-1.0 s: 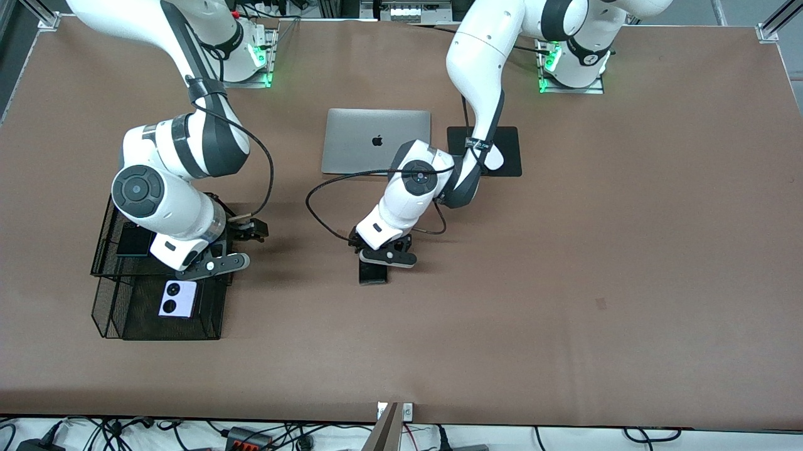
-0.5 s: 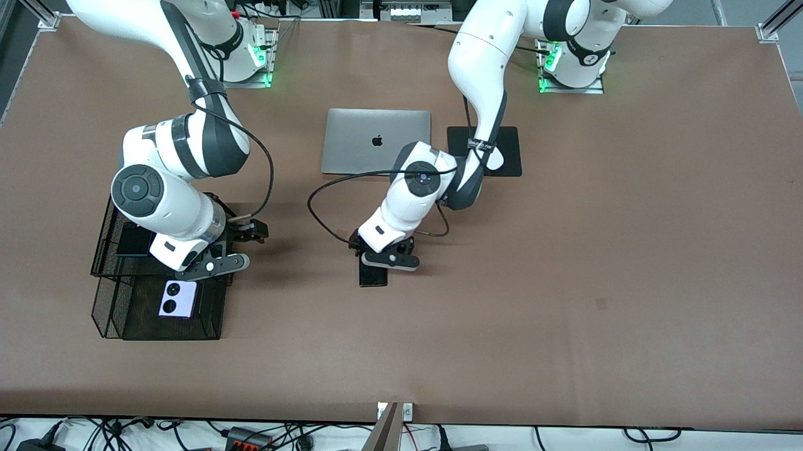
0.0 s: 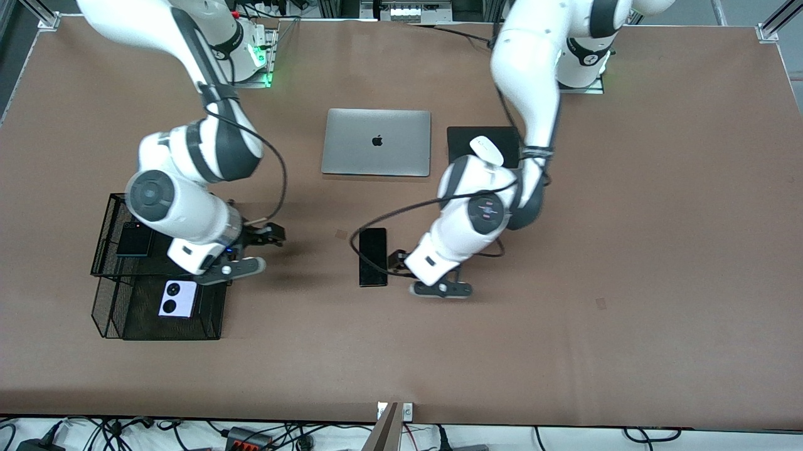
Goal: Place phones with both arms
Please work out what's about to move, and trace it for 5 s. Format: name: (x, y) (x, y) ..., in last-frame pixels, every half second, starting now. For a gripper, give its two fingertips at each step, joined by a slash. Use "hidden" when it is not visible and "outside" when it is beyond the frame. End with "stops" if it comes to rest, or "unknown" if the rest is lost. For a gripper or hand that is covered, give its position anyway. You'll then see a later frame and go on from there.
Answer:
long black phone: (373, 257) (373, 257) (373, 257) (373, 257) (373, 257) (373, 257) (371, 259) (369, 261) (349, 264) (293, 262) (241, 250)
robot's left gripper: (395, 269)/(430, 270) (462, 270)/(498, 275) (522, 266)/(558, 274) (548, 251)/(586, 259) (586, 253)/(622, 257) (633, 243)/(673, 245) (644, 221)/(688, 219) (667, 207)/(714, 203) (657, 195)/(703, 187) (665, 192)/(710, 185) (664, 193)/(709, 187)
robot's right gripper: (243, 251)/(280, 242) (307, 264)/(343, 258) (342, 262)/(377, 257) (353, 257)/(387, 253) (355, 258)/(388, 256) (354, 258)/(387, 257) (354, 258)/(387, 257) (358, 259)/(384, 258) (338, 266)/(366, 267) (273, 262)/(305, 265) (204, 248)/(237, 249)

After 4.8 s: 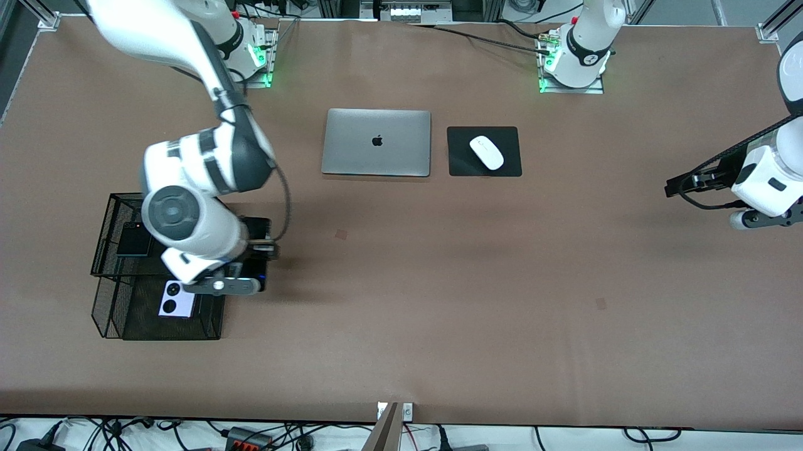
long black phone: (252, 254) (223, 244) (195, 234) (182, 230) stops
robot's right gripper: (233, 253)/(265, 255) (180, 225)/(212, 226) (168, 211)/(199, 212) (162, 221)/(192, 223) (163, 227)/(197, 229) (134, 234)/(174, 237) (90, 214)/(138, 218) (60, 210)/(109, 214) (36, 198)/(86, 202) (48, 173)/(96, 177) (50, 175)/(98, 178)

